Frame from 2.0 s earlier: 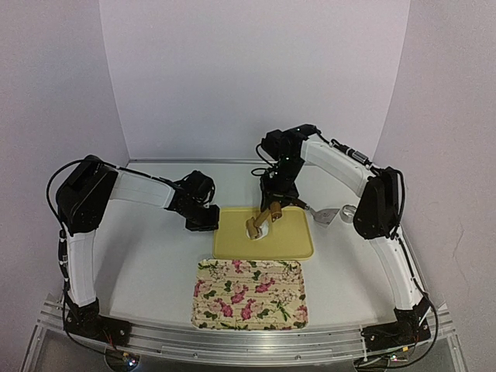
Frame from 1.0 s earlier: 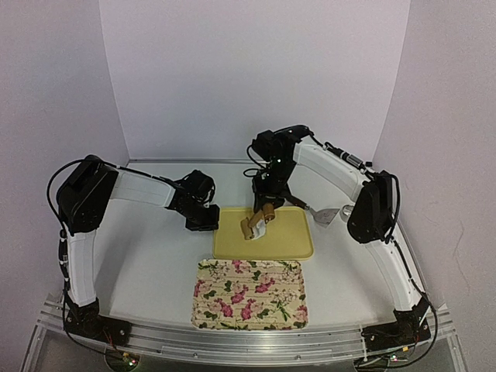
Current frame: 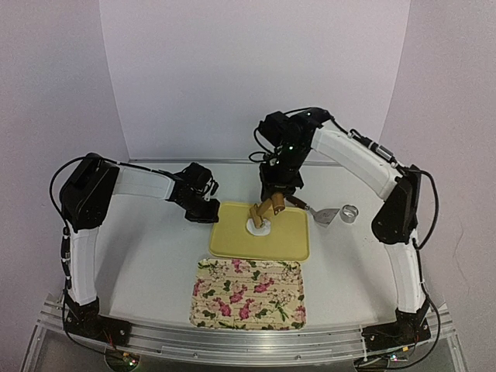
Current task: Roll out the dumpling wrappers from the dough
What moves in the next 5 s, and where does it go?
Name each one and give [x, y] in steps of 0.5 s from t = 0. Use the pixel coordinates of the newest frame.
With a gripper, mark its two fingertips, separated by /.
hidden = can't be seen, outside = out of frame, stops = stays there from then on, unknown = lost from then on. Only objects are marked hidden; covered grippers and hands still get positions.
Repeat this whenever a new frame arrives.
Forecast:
wooden dough roller: [267, 209] [279, 196] [287, 217] [295, 224] [294, 216] [292, 217] [290, 224] [289, 230] [290, 233] stops
white dough: [258, 226] [263, 228] [270, 236] [272, 237] stops
yellow tray: [260, 231] [265, 233] [269, 242] stops
floral tray: [248, 295] [246, 294] [240, 293] stops
left gripper: [215, 222]/[218, 219] [225, 219]/[228, 215] [234, 217]/[237, 214] [238, 214]/[242, 211] [233, 214]/[241, 210] [209, 223]/[227, 220] [212, 227]/[225, 224] [216, 229]/[223, 227] stops
right gripper: [263, 202]/[273, 205] [275, 189]/[284, 193] [282, 209]/[291, 214] [290, 216]/[298, 221] [288, 209]/[298, 213] [286, 210]/[295, 215] [284, 217]/[293, 222] [283, 222]/[293, 227] [285, 225]/[294, 230] stops

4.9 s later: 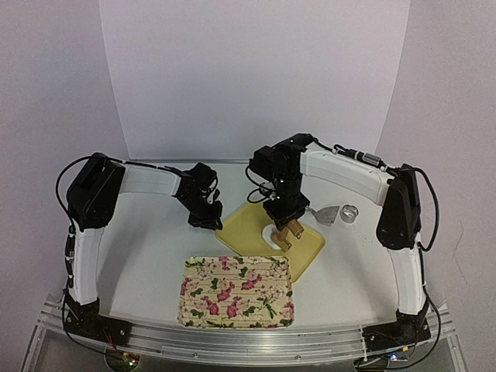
wooden dough roller: [288, 235] [290, 234] [284, 220] [288, 209] [293, 214] [291, 216] [292, 216] [292, 216] [290, 217] stops
white dough: [274, 236] [274, 236] [276, 225] [277, 224] [280, 224] [280, 225] [279, 225] [278, 226] stops
yellow tray: [270, 241] [270, 240] [272, 229] stops
floral tray: [236, 292] [238, 291] [247, 287] stops
right gripper: [281, 228]/[290, 232] [283, 226]/[293, 230] [279, 212]/[288, 216] [283, 201]/[292, 205] [287, 205]/[297, 210] [286, 208]/[295, 212] [287, 208]/[296, 212] [287, 208]/[296, 212] [285, 208]/[295, 213] stops

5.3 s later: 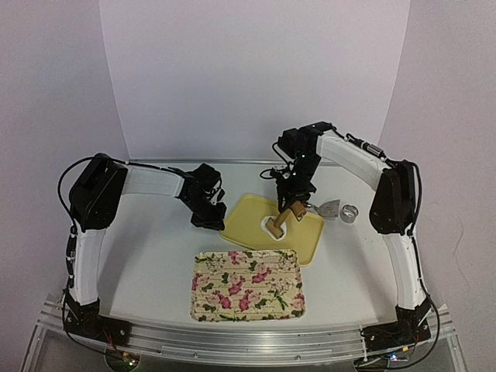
wooden dough roller: [286, 219] [274, 225] [265, 230] [282, 195] [290, 207] [289, 213] [287, 214] [285, 215] [282, 215] [276, 217] [270, 218]
white dough: [274, 228] [275, 231] [275, 233] [272, 219] [272, 218] [273, 218] [272, 218] [271, 219] [271, 219] [273, 218] [276, 216]
left gripper: [221, 230]/[224, 227] [222, 229]/[225, 227] [222, 229]/[226, 226] [220, 221]/[223, 218] stops
right gripper: [281, 211]/[291, 215] [271, 216]/[281, 219] [263, 219]/[273, 222] [281, 185]/[291, 190] [285, 198]/[294, 203] [284, 203]/[293, 208] [282, 204]/[292, 209] [281, 205]/[290, 209] [279, 206]/[289, 210] [274, 208]/[284, 211] [268, 209]/[278, 213]

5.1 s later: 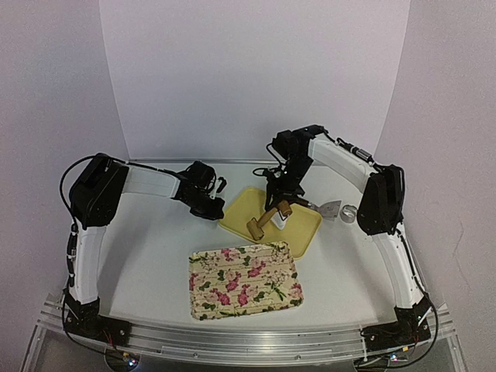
wooden dough roller: [269, 219] [265, 217] [279, 192] [286, 206] [285, 212] [283, 214] [284, 213] [286, 213] [288, 213] [291, 213] [298, 212]
white dough: [276, 216] [276, 219] [272, 221] [266, 224] [266, 223] [266, 222] [267, 222] [268, 222] [269, 222] [270, 221] [277, 219]
left gripper: [220, 219]/[223, 216] [220, 219]/[224, 216] [219, 224]/[222, 221] [214, 230]/[217, 227] stops
right gripper: [267, 209]/[277, 213] [263, 207]/[273, 211] [278, 182]/[288, 186] [283, 196]/[292, 201] [282, 202]/[291, 206] [280, 204]/[289, 209] [282, 203]/[292, 208] [284, 204]/[293, 208] [288, 204]/[297, 208] [292, 204]/[300, 208] [299, 203]/[308, 207]

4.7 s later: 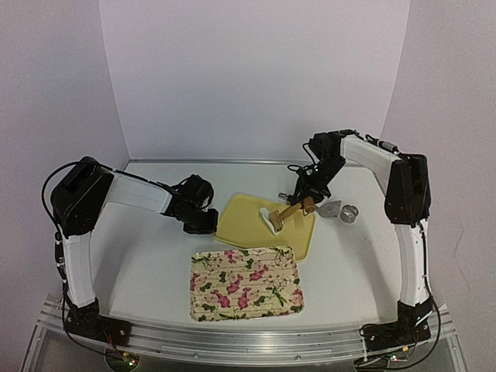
wooden dough roller: [291, 213] [303, 212] [314, 210] [319, 211] [308, 209] [292, 206] [284, 204] [287, 206] [285, 210] [281, 210] [273, 212]
white dough: [270, 221] [282, 218] [294, 215] [298, 215] [290, 213] [276, 214] [266, 219] [265, 219] [267, 216] [264, 217] [259, 219]
right gripper: [293, 204]/[301, 208] [304, 203]/[312, 207] [315, 202]/[323, 207] [319, 202]/[327, 206] [308, 200]/[317, 204] [290, 197]/[299, 201] [282, 194]/[291, 199] [284, 196]/[293, 200] [283, 200]/[292, 205] [281, 201]/[290, 205] [273, 202]/[283, 206]

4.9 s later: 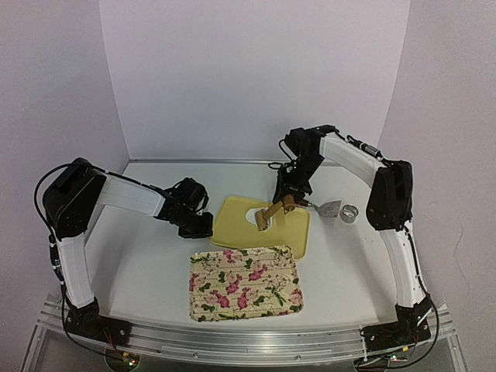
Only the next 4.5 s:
wooden dough roller: [274, 212] [269, 212] [260, 216] [260, 218] [275, 187] [276, 201] [275, 202] [273, 203] [281, 205] [286, 206]
right gripper: [274, 202]/[284, 206] [270, 203]/[279, 207] [261, 207]/[270, 211] [261, 207]/[270, 211] [277, 177]/[285, 183] [277, 191]/[285, 197] [276, 194]/[284, 199] [275, 195]/[283, 201] [283, 197]/[291, 203] [288, 199]/[296, 204]

